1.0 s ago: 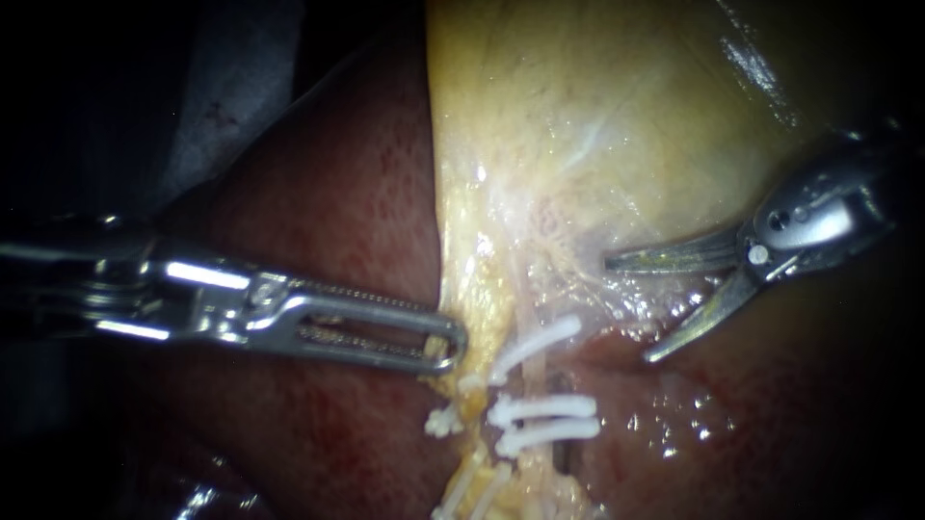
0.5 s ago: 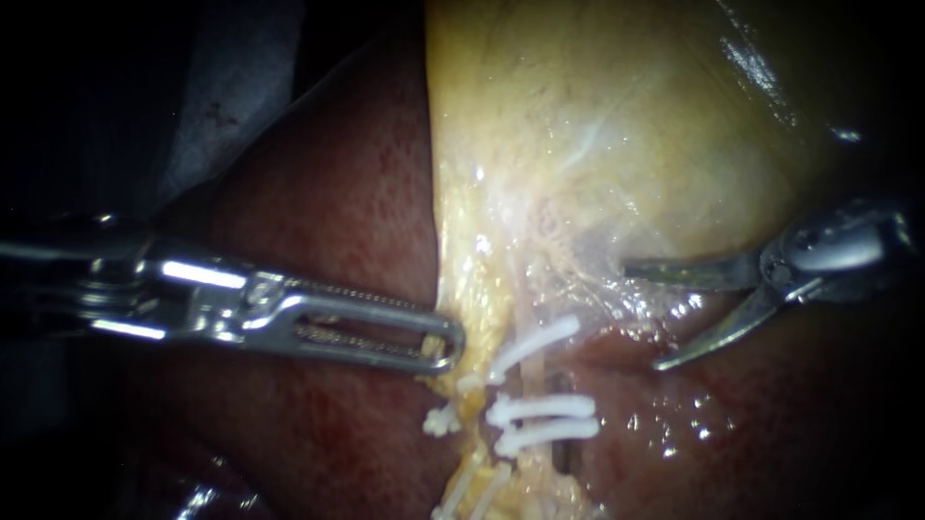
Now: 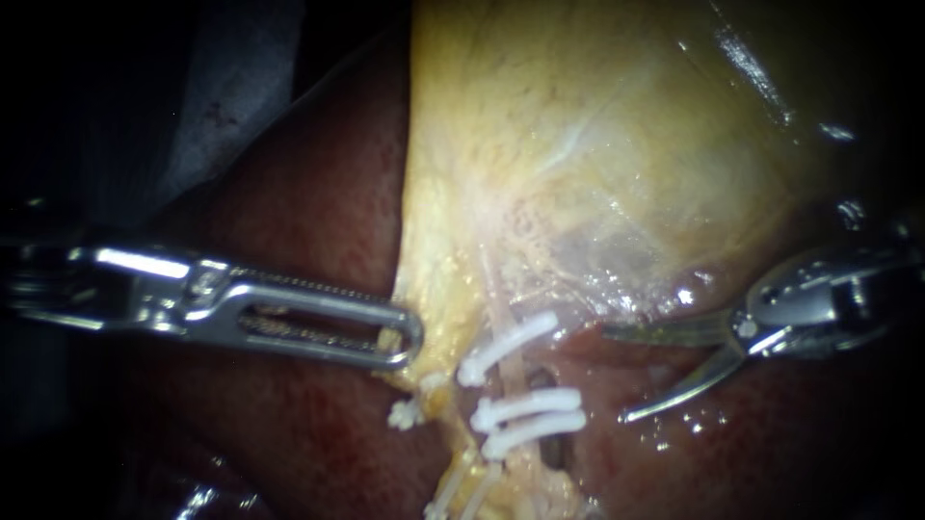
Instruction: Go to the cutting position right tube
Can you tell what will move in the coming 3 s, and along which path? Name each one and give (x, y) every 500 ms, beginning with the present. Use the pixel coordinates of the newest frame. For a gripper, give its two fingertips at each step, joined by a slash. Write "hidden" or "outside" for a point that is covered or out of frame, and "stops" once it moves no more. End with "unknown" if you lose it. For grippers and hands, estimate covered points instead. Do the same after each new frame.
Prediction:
left gripper: (422, 341)/(415, 334) (416, 342)/(408, 334) (409, 344)/(401, 334) stops
right gripper: (600, 332)/(626, 419) (565, 344)/(577, 415) (530, 356)/(528, 411) (496, 368)/(478, 407) (491, 369)/(472, 406) stops

